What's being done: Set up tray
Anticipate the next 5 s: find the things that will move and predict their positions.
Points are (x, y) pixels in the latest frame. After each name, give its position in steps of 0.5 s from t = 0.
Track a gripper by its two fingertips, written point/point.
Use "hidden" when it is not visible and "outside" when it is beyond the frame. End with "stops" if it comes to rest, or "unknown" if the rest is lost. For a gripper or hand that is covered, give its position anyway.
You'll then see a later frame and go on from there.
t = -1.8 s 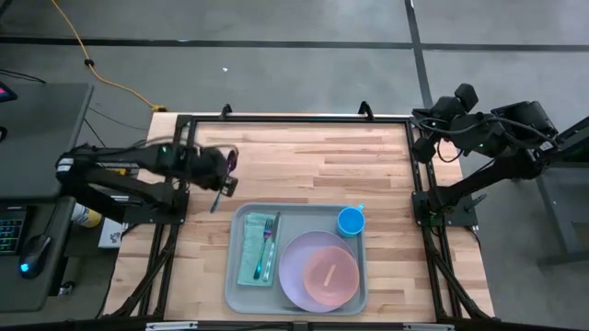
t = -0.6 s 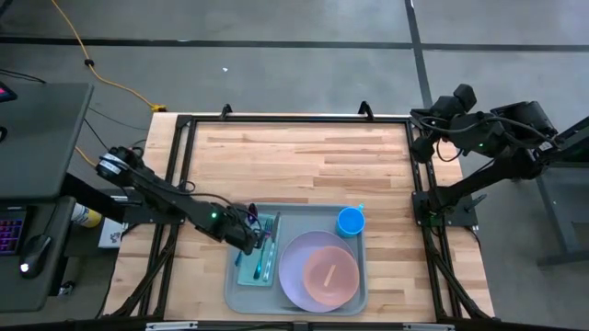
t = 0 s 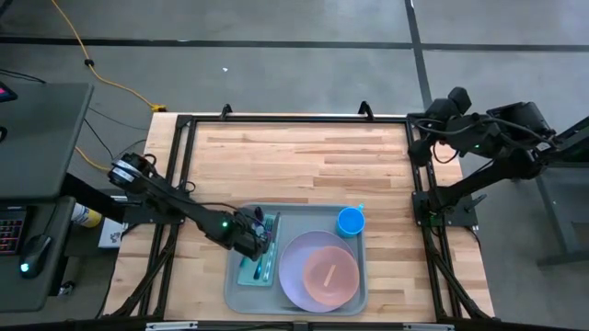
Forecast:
iridescent spoon with teal handle: (250, 237) (248, 241) (250, 244) (251, 247) (252, 249) (254, 251) stops
robot's left gripper: (252, 238)/(252, 238) (252, 244)/(252, 244) (257, 244)/(257, 244) (251, 249)/(251, 249) (254, 252)/(254, 252) (253, 252)/(255, 252) (252, 252)/(259, 254) (250, 246)/(261, 249) (250, 210)/(262, 214) (225, 164)/(236, 170) (193, 146)/(202, 154)
robot's right gripper: (407, 117)/(407, 117) (404, 126)/(404, 126) (407, 127)/(407, 127) (410, 128)/(410, 128) (409, 128)/(409, 128) (409, 128)/(409, 128) (409, 128)/(409, 128) (409, 128)/(409, 128) (412, 129)/(412, 129) (409, 136)/(409, 136) (330, 176)/(330, 176)

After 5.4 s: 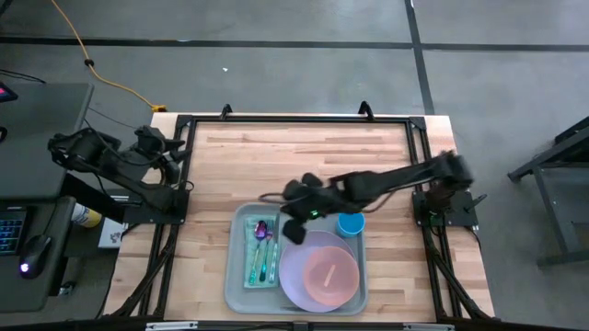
robot's left gripper: (187, 142)/(194, 151) (188, 143)/(195, 153) (188, 144)/(195, 154) (186, 151)/(192, 160) (189, 159)/(193, 168) (200, 164)/(202, 174) (221, 173)/(223, 184) (221, 165)/(225, 175) (221, 161)/(226, 171) (221, 158)/(226, 168) (223, 167)/(228, 177)
robot's right gripper: (284, 208)/(284, 208) (276, 219)/(276, 219) (293, 224)/(293, 224) (297, 222)/(297, 222) (306, 196)/(306, 196) (342, 179)/(342, 179) (367, 166)/(367, 166) (378, 162)/(378, 162) (377, 158)/(377, 158) (371, 161)/(371, 161) (367, 167)/(367, 167)

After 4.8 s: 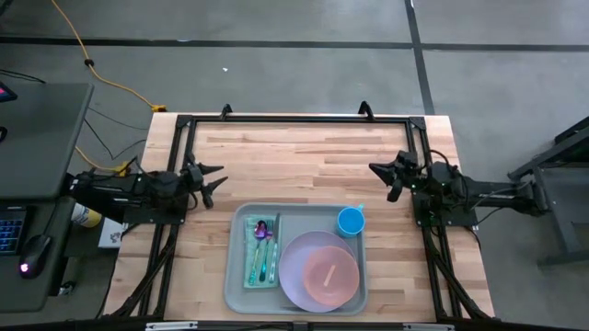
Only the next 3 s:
robot's right gripper: (368, 165)/(368, 165) (367, 168)/(367, 168) (368, 169)/(368, 169) (366, 171)/(366, 171) (365, 175)/(365, 175) stops

